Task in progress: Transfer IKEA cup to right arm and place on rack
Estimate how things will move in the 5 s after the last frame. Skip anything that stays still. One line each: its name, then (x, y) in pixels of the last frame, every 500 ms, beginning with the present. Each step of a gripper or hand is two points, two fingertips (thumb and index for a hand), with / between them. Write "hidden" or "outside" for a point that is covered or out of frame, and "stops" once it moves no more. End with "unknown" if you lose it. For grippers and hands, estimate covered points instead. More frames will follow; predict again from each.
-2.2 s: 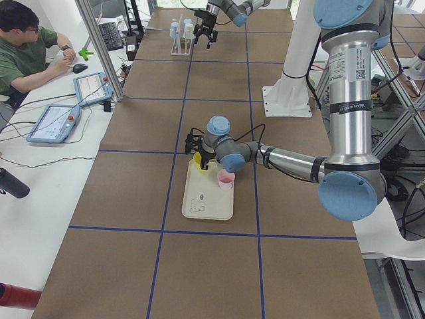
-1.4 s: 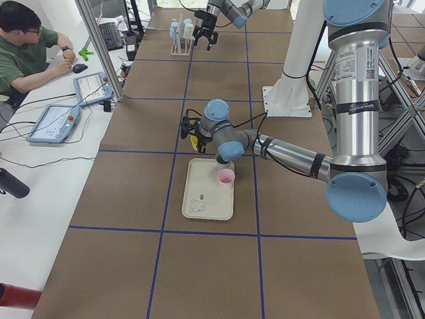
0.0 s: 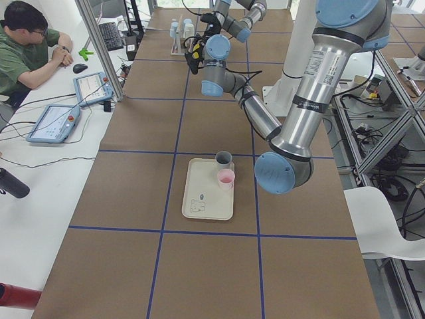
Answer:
yellow cup: (198, 51) (199, 50) (200, 49) (200, 48) (201, 48) (200, 47) (200, 47) (194, 45) (184, 42) (182, 37) (185, 29)
robot's left gripper: (205, 61)/(205, 61) (207, 59)/(207, 59) (207, 58)/(207, 57) (207, 58)/(207, 58) (207, 58)/(207, 57) (207, 58)/(207, 57) (209, 61)/(206, 54) (207, 72)/(200, 53) (198, 107)/(194, 88) (190, 139)/(190, 120) (189, 156)/(192, 137)
robot's right gripper: (211, 60)/(196, 56) (211, 59)/(195, 54) (212, 59)/(196, 53) (213, 59)/(197, 52) (213, 58)/(198, 52) (210, 58)/(199, 53) (209, 58)/(198, 53) (203, 57)/(192, 51) (192, 51)/(182, 45) (189, 44)/(179, 36) (190, 36)/(181, 29)

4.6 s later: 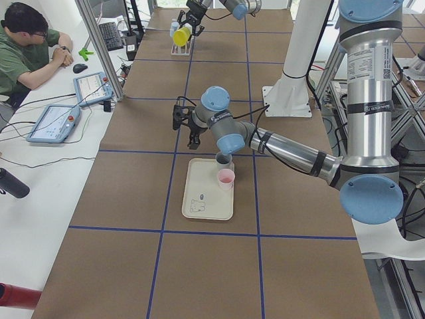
yellow cup: (182, 36) (186, 27) (189, 22) (189, 22) (190, 23) (190, 24) (189, 26) (189, 27) (189, 28) (189, 31) (189, 34)
robot's left gripper: (189, 145)/(190, 125) (188, 157)/(192, 138) stops
robot's right gripper: (189, 42)/(180, 35) (191, 33)/(181, 26) (196, 19)/(186, 14) (198, 13)/(189, 11) (197, 16)/(188, 15) (196, 17)/(187, 17) (195, 20)/(186, 20) (194, 21)/(186, 21) (194, 20)/(185, 20) (192, 22)/(184, 22) (193, 24)/(182, 24)

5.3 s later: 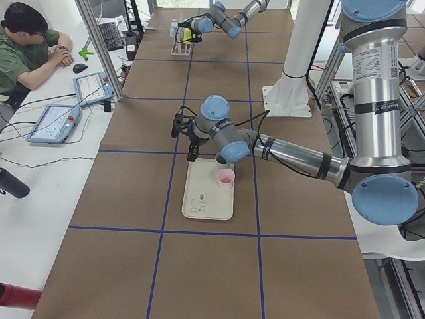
robot's left gripper: (188, 158)/(192, 139) (189, 158)/(192, 139) (188, 155)/(192, 137) (189, 155)/(194, 136) (193, 160)/(197, 142) (197, 166)/(201, 147) (211, 179)/(214, 162) (220, 187)/(223, 171) (224, 188)/(227, 175) (226, 187)/(227, 180) (226, 184)/(226, 184)
robot's right gripper: (193, 25)/(181, 26) (191, 25)/(180, 24) (194, 32)/(182, 26) (192, 45)/(183, 34) (195, 54)/(186, 42) (201, 59)/(192, 49) (205, 57)/(195, 50) (203, 54)/(194, 47) stops

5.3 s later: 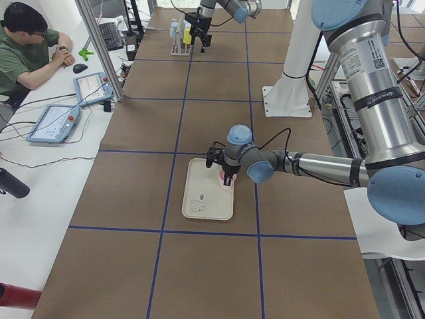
pink cup: (227, 179) (214, 159) (202, 139) hidden hidden hidden hidden hidden hidden hidden hidden
robot's left gripper: (225, 183)/(225, 183) (214, 175)/(214, 175) (201, 144)/(201, 144) (194, 109)/(194, 109) (196, 83)/(196, 83) (201, 67)/(201, 67) (208, 57)/(208, 56) stops
robot's right gripper: (203, 54)/(193, 46) (203, 54)/(193, 47) (201, 56)/(191, 50) (204, 58)/(191, 53) (207, 56)/(193, 51) (211, 56)/(196, 51) (215, 59)/(200, 54) (217, 60)/(201, 53) (216, 58)/(200, 51) stops

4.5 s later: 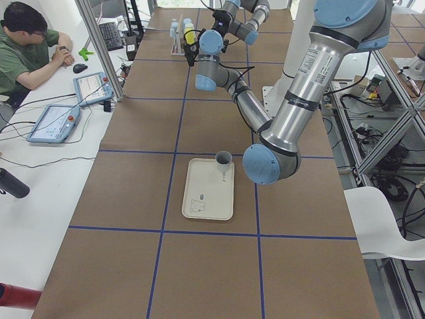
pink cup: hidden hidden hidden hidden hidden hidden (195, 42) (188, 30) (180, 16) (172, 3) hidden
hand on the left: (66, 51)/(70, 54) (66, 51)/(70, 54) (66, 51)/(70, 54) (66, 51)/(70, 54) (66, 51)/(70, 55) (66, 53)/(70, 57) (66, 55)/(70, 60) (67, 57)/(71, 62) (68, 60)/(71, 64) stops
robot's left gripper: (208, 56)/(208, 55) (207, 56)/(207, 55) (207, 56)/(207, 55) (207, 56)/(207, 55) (208, 58)/(206, 49) (204, 70)/(199, 50) (194, 99)/(192, 80) (190, 139)/(191, 120) (194, 163)/(198, 144) (192, 173)/(198, 154) (193, 174)/(198, 154)
robot's right gripper: (216, 58)/(200, 50) (216, 57)/(200, 50) (215, 57)/(200, 50) (212, 57)/(200, 51) (211, 57)/(200, 51) (208, 56)/(197, 50) (200, 49)/(190, 42) (191, 38)/(182, 30) (183, 21)/(175, 14) (177, 1)/outside outside

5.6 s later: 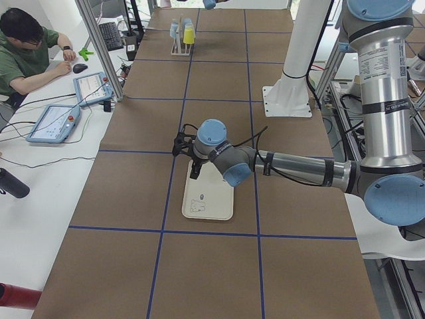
pink cup: hidden hidden hidden (169, 11) (171, 13) (172, 14) (173, 16) (174, 18) (175, 22) stops
robot's right gripper: outside (169, 6)/(162, 4) (171, 8)/(164, 7) (173, 10)/(166, 9) (174, 11)/(168, 11) (176, 11)/(169, 11) (176, 13)/(169, 13) (177, 14)/(170, 14) (178, 15)/(170, 16) (178, 15)/(169, 16) (176, 19)/(166, 16)

